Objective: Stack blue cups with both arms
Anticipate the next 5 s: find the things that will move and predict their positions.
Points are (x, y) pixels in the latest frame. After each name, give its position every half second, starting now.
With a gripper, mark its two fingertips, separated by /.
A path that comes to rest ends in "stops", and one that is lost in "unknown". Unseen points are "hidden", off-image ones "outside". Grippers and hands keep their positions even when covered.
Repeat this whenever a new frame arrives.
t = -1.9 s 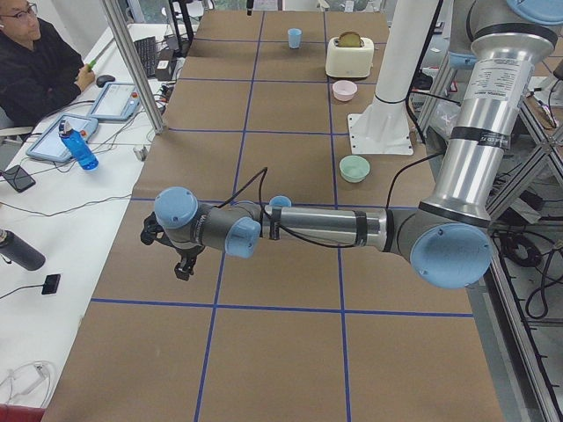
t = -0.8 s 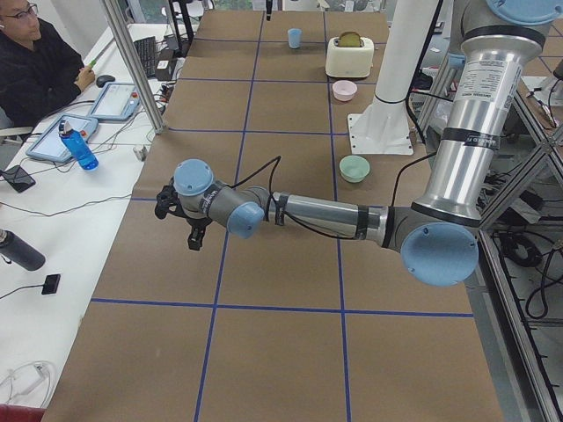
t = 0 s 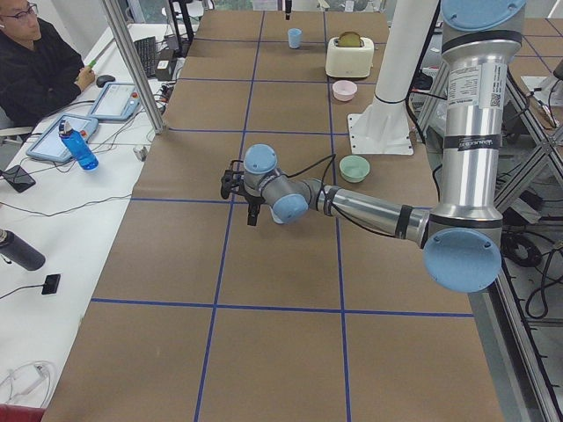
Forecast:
light blue cup: (281, 209) (281, 209) (281, 209) (281, 209) (280, 207) (276, 183) (272, 159) (268, 141) (265, 133) (263, 125) (262, 124)
robot's left gripper: (251, 223)/(256, 199) (271, 223)/(275, 200) (277, 225)/(282, 204) (279, 227)/(283, 207) (280, 219)/(280, 217) (281, 207)/(281, 206) (271, 171)/(272, 171) (266, 143)/(266, 143) (264, 138)/(264, 137) (261, 131)/(261, 131) (260, 130)/(260, 129)
robot's right gripper: (289, 20)/(288, 14) (288, 21)/(287, 14) (287, 21)/(287, 15) (287, 21)/(287, 14) (287, 21)/(287, 15) (288, 21)/(287, 15) (289, 23)/(289, 17) (291, 27)/(291, 20) (294, 31)/(293, 25) stops

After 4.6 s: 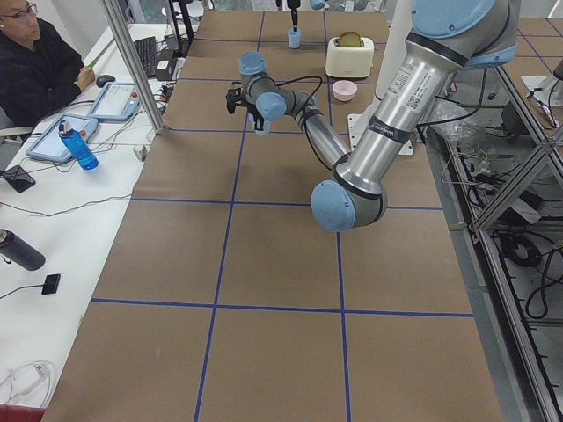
light blue cup: (262, 124) (261, 124) (261, 123) (259, 122) (256, 118) (259, 119) (265, 122) (270, 124) (272, 124) stops
light blue cup: (295, 38) (295, 38) (295, 38) (291, 37) (283, 36) (271, 33) (256, 28) (244, 25) (240, 26) (239, 27) (240, 31)
robot's left gripper: (261, 130)/(261, 130) (260, 129)/(260, 129) (260, 130)/(260, 129) (259, 129)/(259, 128) (255, 124)/(255, 123) (258, 126)/(258, 125) (265, 129)/(265, 129) (271, 130)/(271, 130) (273, 131)/(273, 130) (275, 131)/(275, 130) (274, 134)/(275, 122)
robot's right gripper: (297, 32)/(296, 25) (297, 33)/(297, 26) (297, 33)/(297, 29) (295, 32)/(295, 32) (287, 32)/(287, 32) (271, 26)/(271, 26) (255, 20)/(255, 20) (246, 18)/(246, 18) (243, 20)/(243, 20) stops

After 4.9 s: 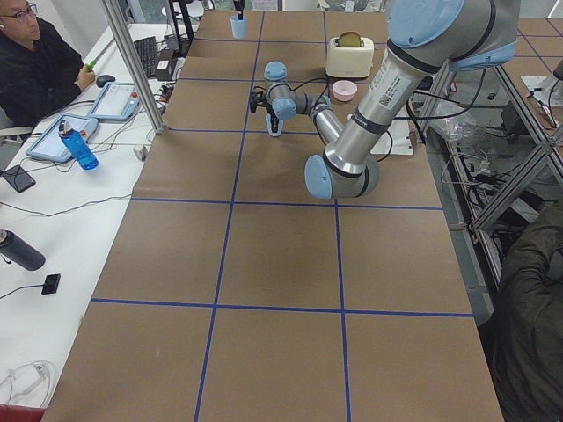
light blue cup: (238, 27) (244, 41) (249, 54) (254, 68) (258, 79) (263, 89) (267, 99) (271, 104) (274, 108) (275, 109) (275, 112)
robot's left gripper: (275, 132)/(275, 126) (266, 131)/(267, 115) (236, 145)/(241, 126) (211, 170)/(219, 149) (200, 196)/(212, 174) (191, 219)/(204, 195) (187, 230)/(201, 206) stops
robot's right gripper: (242, 21)/(242, 21) (241, 25)/(241, 25) (248, 44)/(248, 44) (258, 61)/(258, 61) (265, 74)/(265, 73) (270, 85)/(270, 85) (271, 92)/(271, 92) (275, 98)/(275, 97) (277, 100)/(278, 100) stops

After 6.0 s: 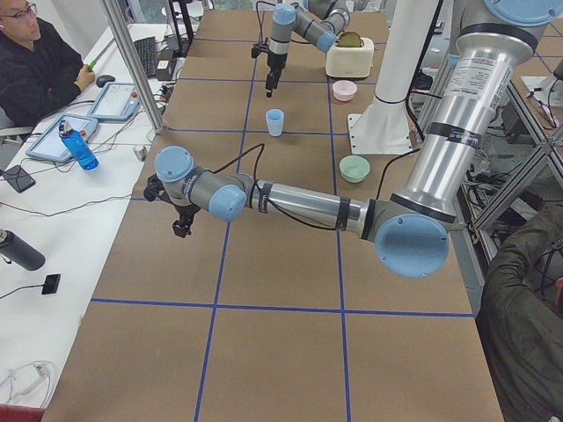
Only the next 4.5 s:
robot's left gripper: (188, 233)/(202, 208) (189, 234)/(203, 210) (192, 239)/(205, 214) (189, 244)/(202, 218) (183, 255)/(196, 227) (180, 275)/(194, 246) (182, 280)/(195, 251) stops
robot's right gripper: (270, 97)/(275, 90) (250, 67)/(254, 60) (244, 33)/(245, 26) (251, 16)/(250, 9) (256, 12)/(255, 5) (259, 9)/(258, 2) (259, 9)/(259, 2) (260, 10)/(260, 3) stops

